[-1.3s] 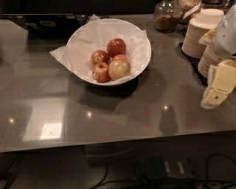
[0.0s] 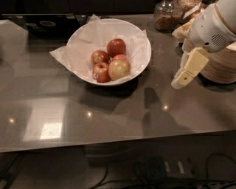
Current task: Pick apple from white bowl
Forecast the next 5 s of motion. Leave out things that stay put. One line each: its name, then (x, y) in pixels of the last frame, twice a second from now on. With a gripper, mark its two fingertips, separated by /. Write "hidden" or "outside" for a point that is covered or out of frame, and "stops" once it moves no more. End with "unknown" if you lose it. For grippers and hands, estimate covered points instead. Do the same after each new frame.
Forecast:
robot gripper: (174, 86)/(173, 34) (172, 85)/(172, 34) (158, 82)/(159, 31) (142, 75)/(141, 33) (134, 70)/(134, 34) (128, 65)/(128, 40) (123, 65)/(122, 45) (117, 71)/(116, 53) (115, 74)/(114, 57) (116, 76)/(115, 59) (116, 77)/(116, 60)

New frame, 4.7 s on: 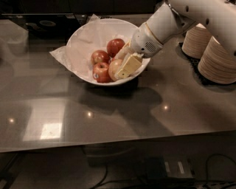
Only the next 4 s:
yellow-red apple: (119, 70) (119, 70) (119, 70) (119, 70) (120, 69) (122, 67) (124, 64) (124, 60) (123, 54)
robot gripper: (116, 76)/(115, 59) (116, 77)/(117, 60) (116, 78)/(118, 61) (116, 78)/(118, 61) (117, 77)/(119, 60) (119, 75)/(120, 58) (121, 71)/(121, 55) (121, 68)/(120, 51) (121, 63)/(118, 44)

